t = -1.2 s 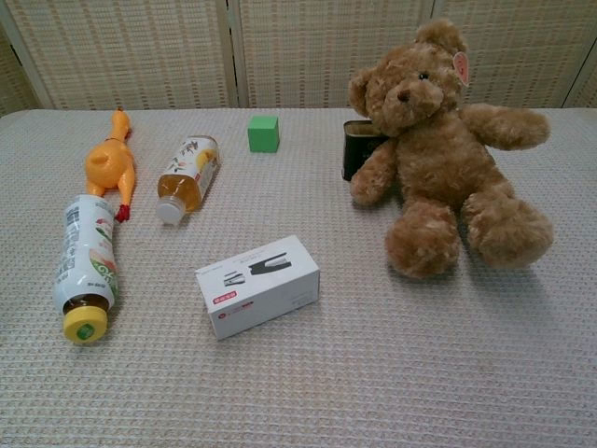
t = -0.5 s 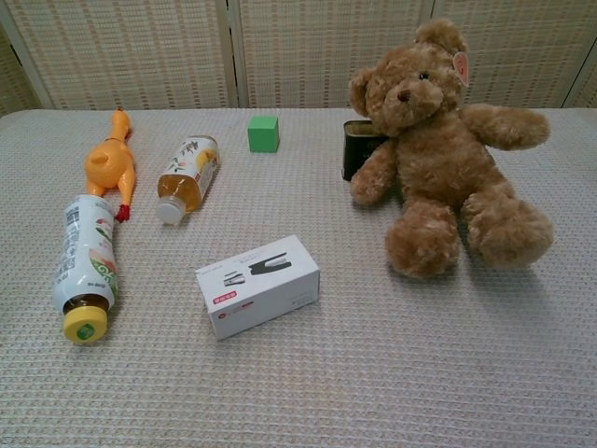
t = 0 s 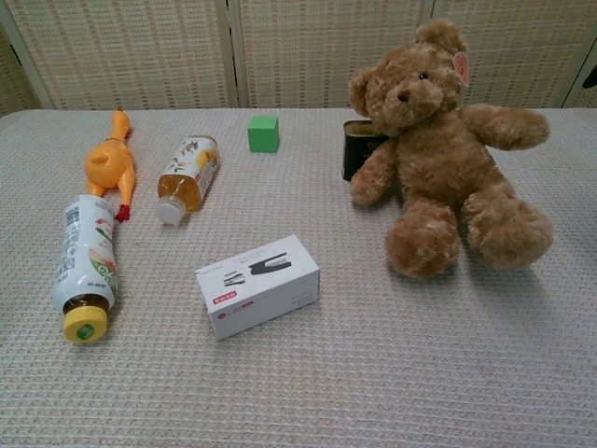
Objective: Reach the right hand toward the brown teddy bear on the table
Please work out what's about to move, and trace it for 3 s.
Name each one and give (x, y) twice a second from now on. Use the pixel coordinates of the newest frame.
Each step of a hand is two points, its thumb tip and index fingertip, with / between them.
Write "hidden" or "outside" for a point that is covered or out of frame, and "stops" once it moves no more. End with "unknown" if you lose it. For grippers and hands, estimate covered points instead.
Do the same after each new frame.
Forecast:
right robot hand: (595, 145)/(584, 86) (543, 154)/(527, 106) (518, 147)/(509, 111) (527, 135)/(526, 105) (524, 139)/(525, 108) (523, 136)/(524, 104) (526, 133)/(528, 101)

